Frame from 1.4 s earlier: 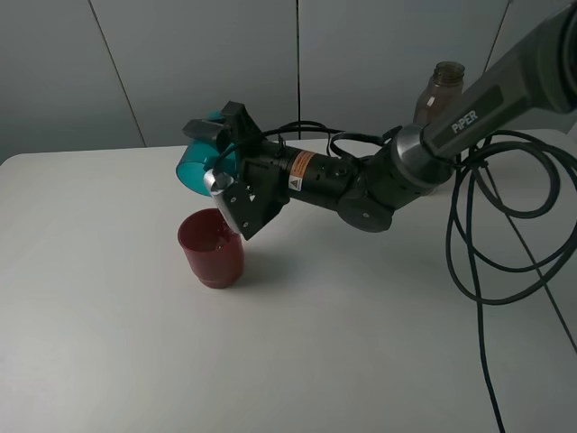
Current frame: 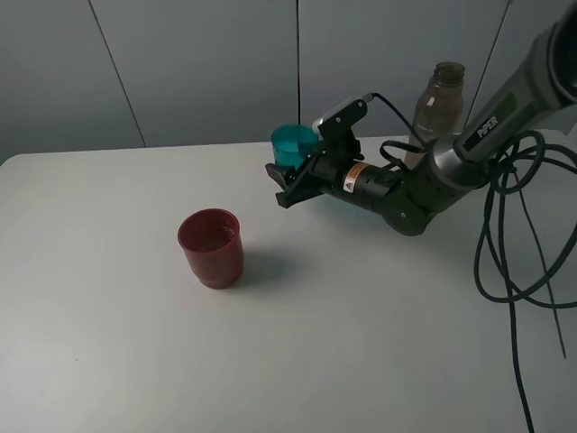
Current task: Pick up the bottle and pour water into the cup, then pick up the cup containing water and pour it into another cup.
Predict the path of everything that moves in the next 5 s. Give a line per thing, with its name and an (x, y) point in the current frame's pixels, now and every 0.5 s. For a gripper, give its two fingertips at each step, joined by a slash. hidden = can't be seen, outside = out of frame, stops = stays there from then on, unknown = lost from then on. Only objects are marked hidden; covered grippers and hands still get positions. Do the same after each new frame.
teal translucent cup: (294, 159) (298, 178) stops
black robot gripper: (268, 168)/(299, 152) (271, 185)/(304, 169) (271, 187)/(306, 170) (296, 171)/(328, 157) (320, 155)/(351, 145) (339, 143)/(370, 135) outside outside outside outside outside

